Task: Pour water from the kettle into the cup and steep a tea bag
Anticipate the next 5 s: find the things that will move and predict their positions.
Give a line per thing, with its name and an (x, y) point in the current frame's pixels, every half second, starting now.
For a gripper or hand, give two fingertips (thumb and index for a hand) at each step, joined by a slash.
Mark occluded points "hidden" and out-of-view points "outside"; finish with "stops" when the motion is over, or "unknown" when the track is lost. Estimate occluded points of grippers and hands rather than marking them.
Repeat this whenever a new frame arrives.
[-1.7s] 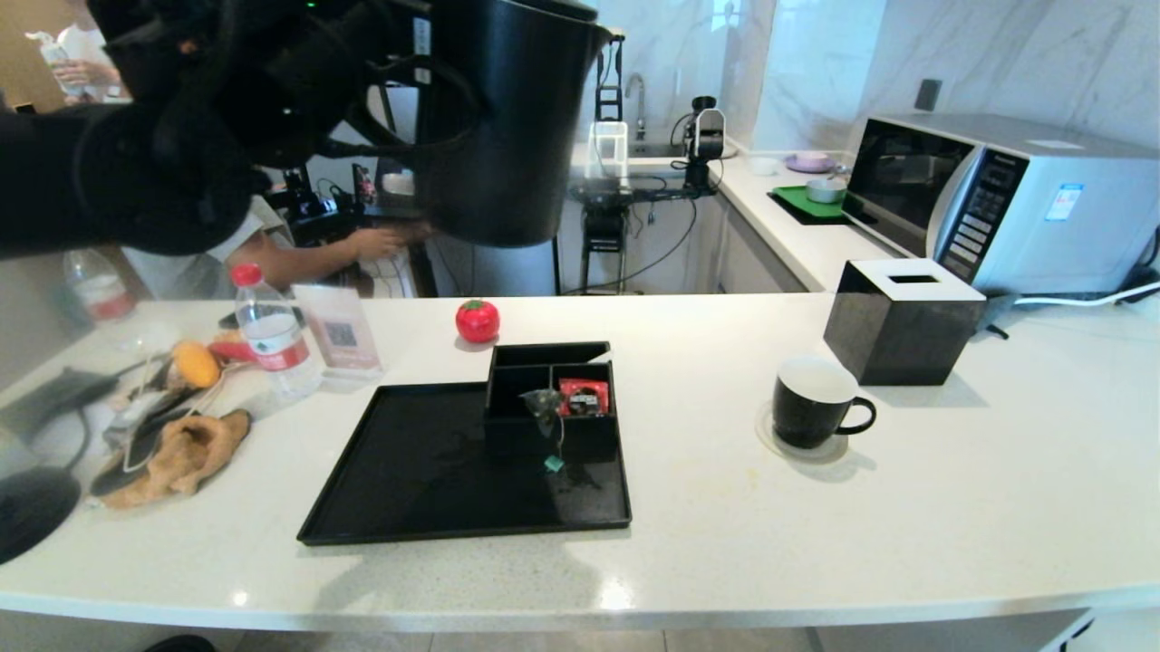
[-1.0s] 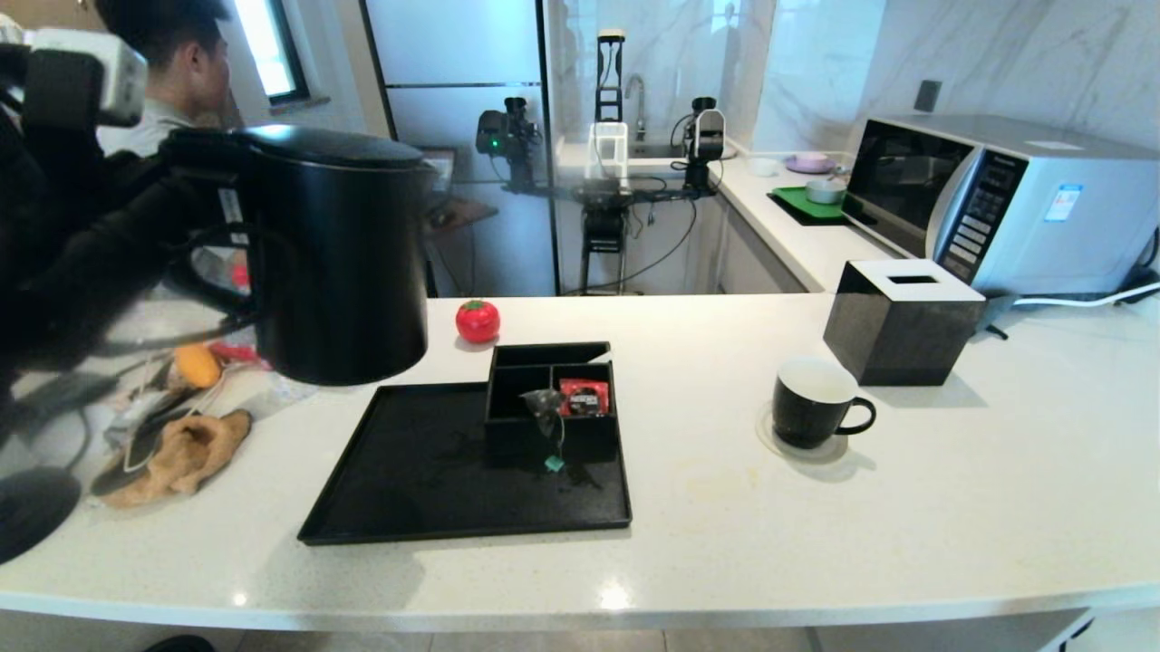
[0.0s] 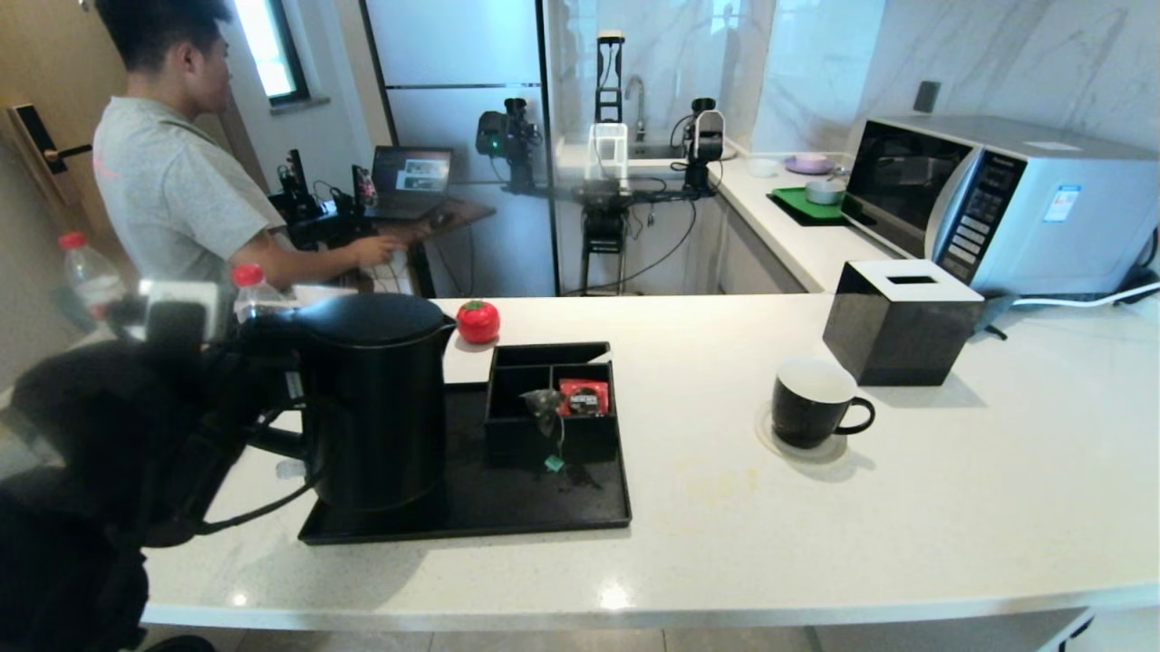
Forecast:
black electric kettle: (361, 398) (389, 392) (406, 386) (405, 384) (406, 381) (411, 377) stops
robot's left gripper: (244, 314)/(281, 313) (289, 323)/(321, 322) (310, 337)/(339, 334) (312, 351)/(340, 348) (307, 367)/(343, 361) (284, 361)/(353, 351) (268, 355)/(351, 344) (242, 399)/(340, 388) (261, 408)/(276, 407) (278, 410)/(280, 410) (258, 390)/(261, 390)

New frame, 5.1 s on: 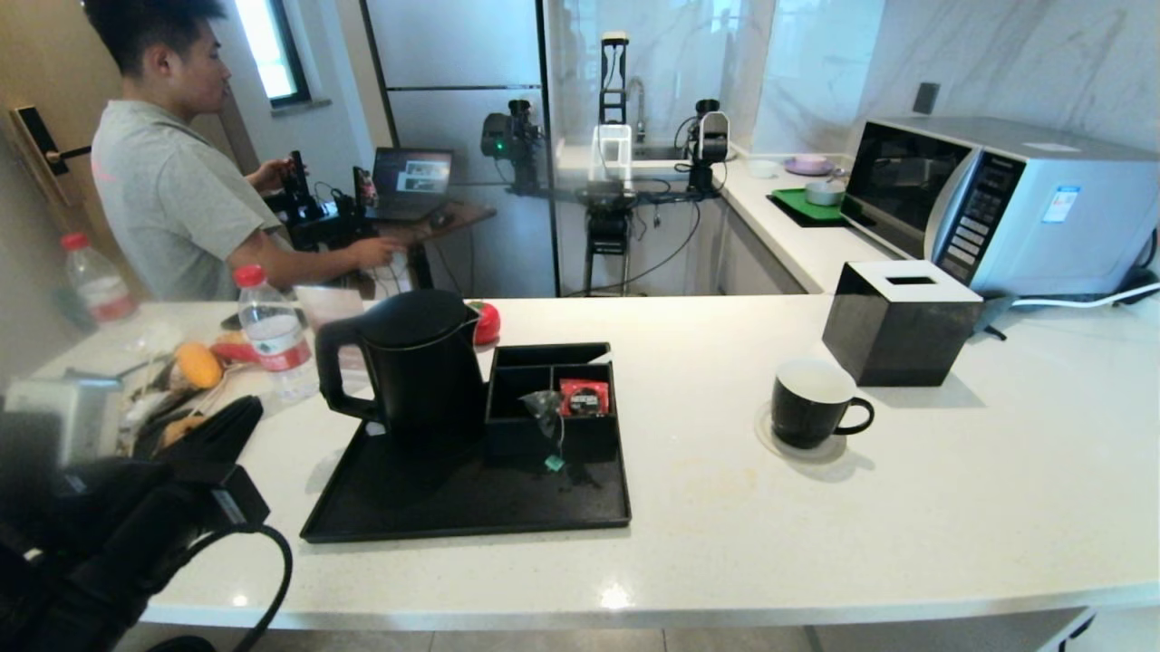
hand on the right: (390, 244)/(404, 244) (390, 244)/(404, 244) (390, 244)/(404, 244) (390, 244)/(404, 244) (390, 244)/(404, 244) (388, 241)/(402, 240) (359, 183)/(375, 179) stops
robot's left gripper: (251, 394)/(254, 394) (144, 497)/(147, 498) outside outside outside outside outside stops

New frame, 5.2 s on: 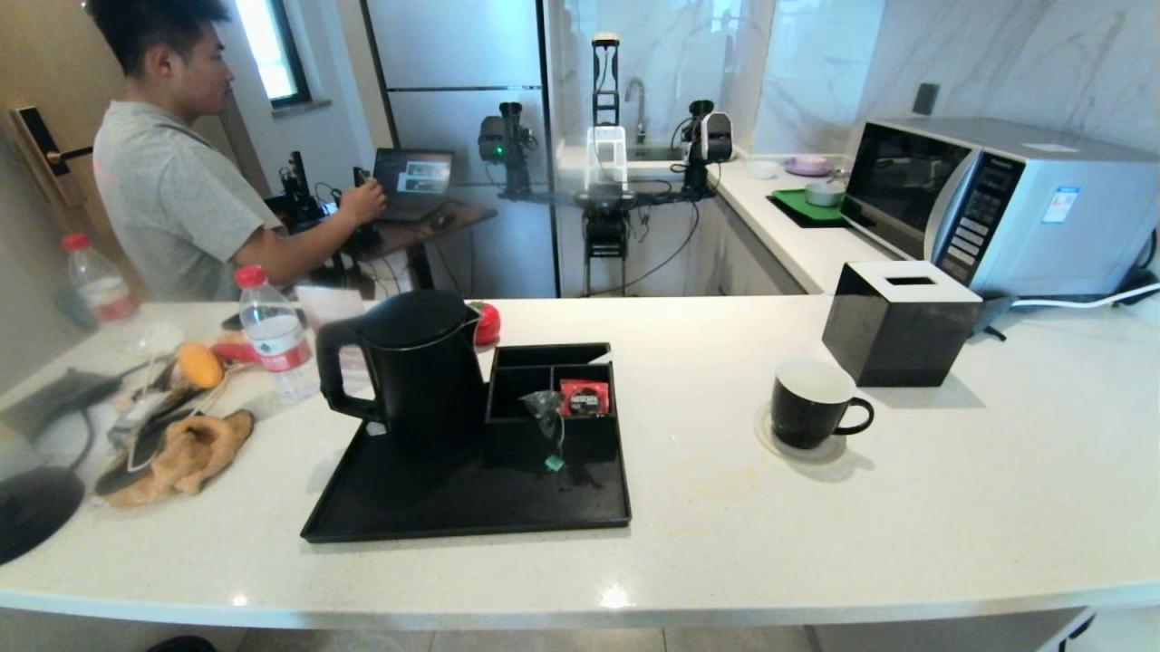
robot's left gripper: outside outside outside outside outside (23, 497)/(26, 500) (345, 389)/(347, 391) (476, 428)/(478, 431) (525, 374)/(526, 376) (536, 335)/(547, 356) (520, 322)/(550, 373)

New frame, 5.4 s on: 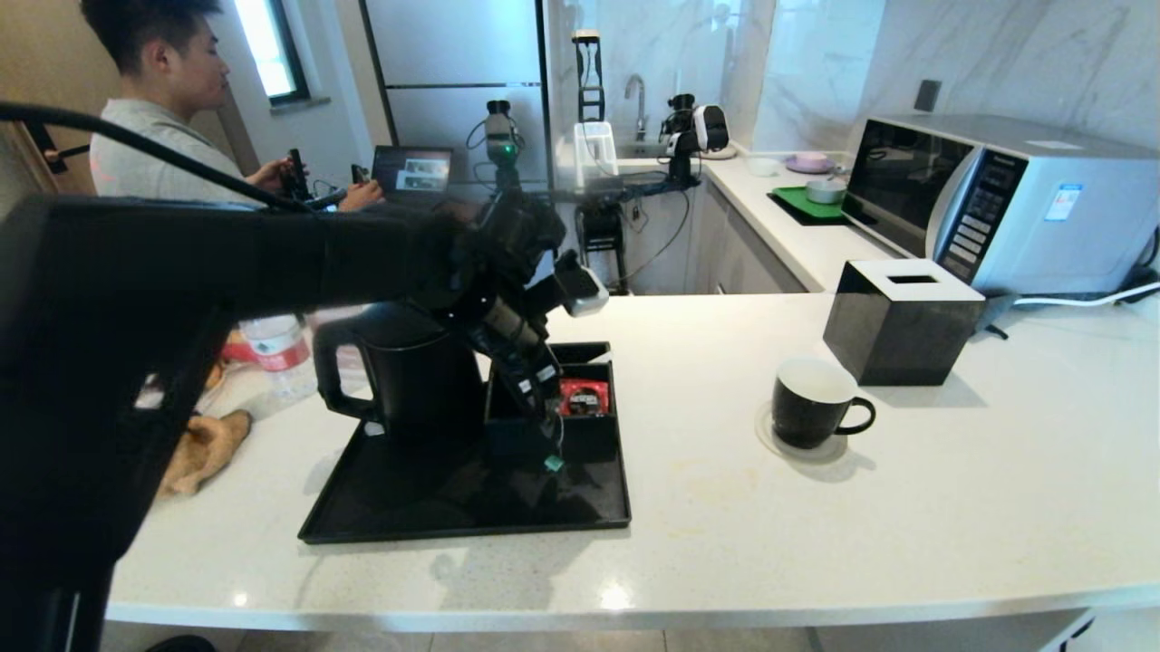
robot's left gripper: (517, 327)/(552, 385) (517, 334)/(554, 396) (515, 340)/(553, 404) (513, 346)/(553, 409) (514, 360)/(554, 424) (519, 367)/(560, 430) (523, 370)/(564, 433) (524, 368)/(565, 430) (523, 367)/(564, 430) (522, 369)/(563, 431) (527, 382)/(552, 420)

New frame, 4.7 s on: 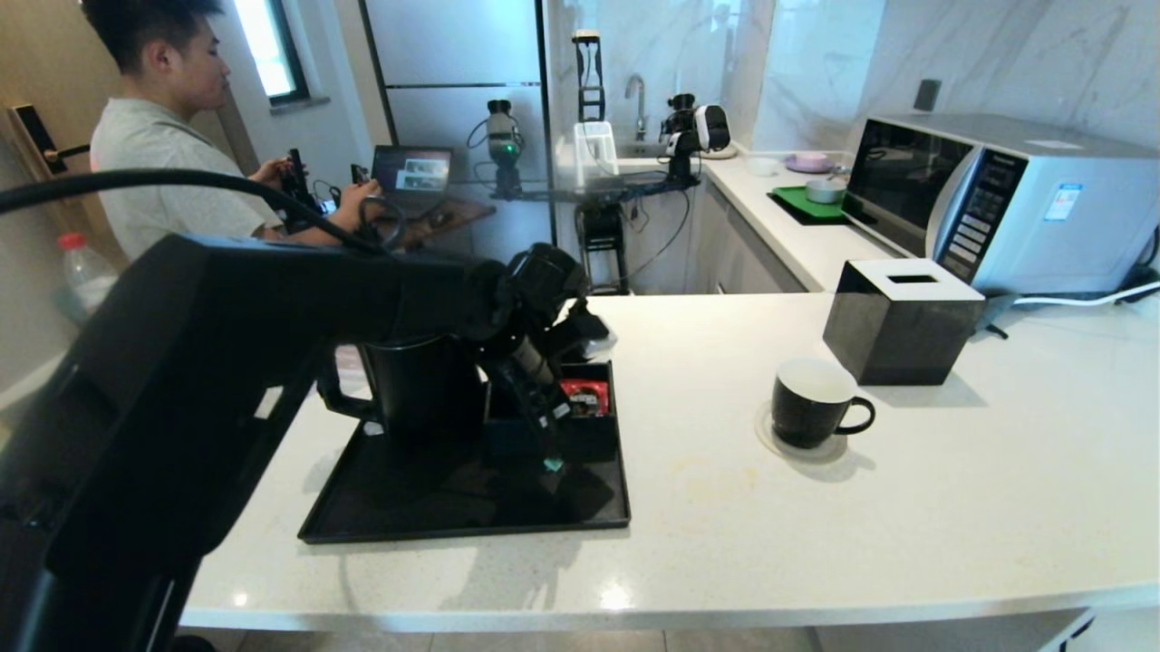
tea bag with green tag: (544, 413) (544, 413) (544, 411) (542, 409) (545, 409) (548, 408) (550, 407) (553, 406) (551, 404) (562, 397) (571, 380)
hand on the right: (361, 185)/(375, 183) (361, 185)/(375, 183) (361, 185)/(375, 183) (361, 185)/(375, 183) (361, 185)/(375, 183) (361, 185)/(375, 183) (361, 185)/(375, 183) (361, 185)/(375, 183) (361, 185)/(375, 183) (360, 199)/(379, 199) (357, 214)/(381, 214)
robot's left gripper: (521, 370)/(561, 431) (530, 387)/(549, 416) (538, 397)/(542, 403) (535, 392)/(539, 398) (539, 400)/(542, 406) (555, 396)/(559, 402) (554, 400)/(558, 406) (550, 392)/(554, 398) (549, 392)/(553, 398) (555, 388)/(559, 393) (566, 368)/(571, 373)

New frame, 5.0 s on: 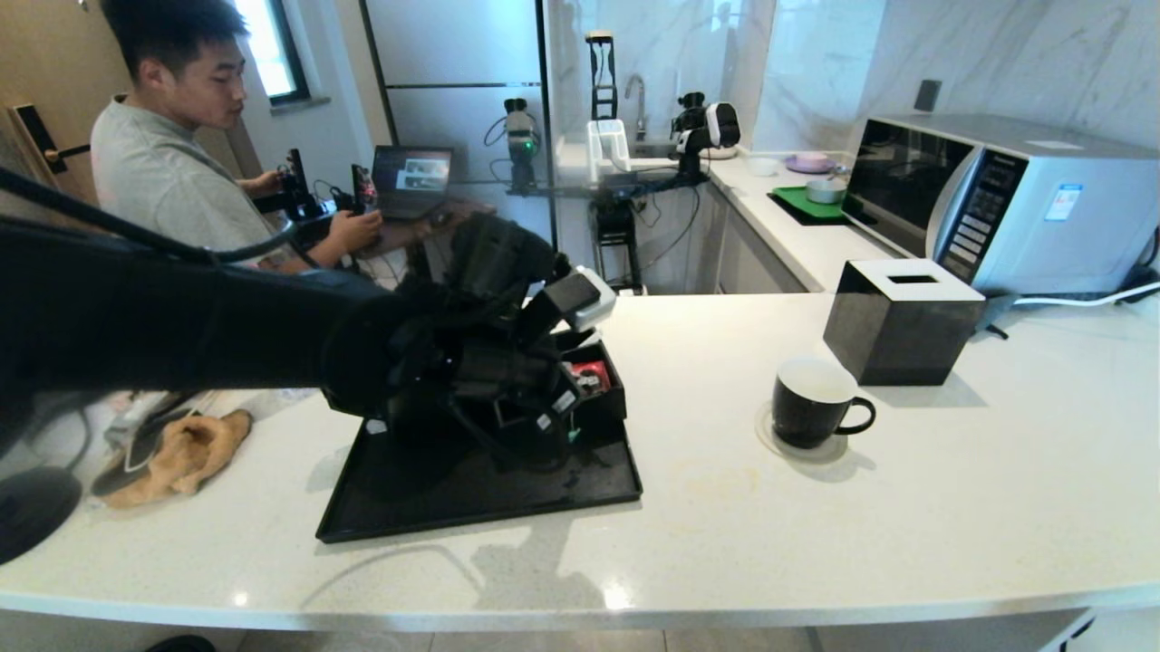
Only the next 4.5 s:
tea bag with green tag: (571, 380) (565, 340) (540, 248) (516, 191) (498, 177) (497, 181) (514, 191) (523, 200) (526, 205) (530, 206)
robot's left gripper: (566, 368)/(571, 373) (576, 325)/(583, 331) (540, 228)/(549, 233) (527, 167)/(537, 171) (500, 156)/(509, 160) (507, 166)/(517, 170) (525, 174)/(534, 178) (532, 184)/(541, 188) (535, 191)/(543, 195) (536, 193)/(545, 197)
robot's right gripper: outside outside outside outside outside outside outside (941, 368)/(954, 320) (734, 359)/(765, 278) (606, 348)/(647, 264)

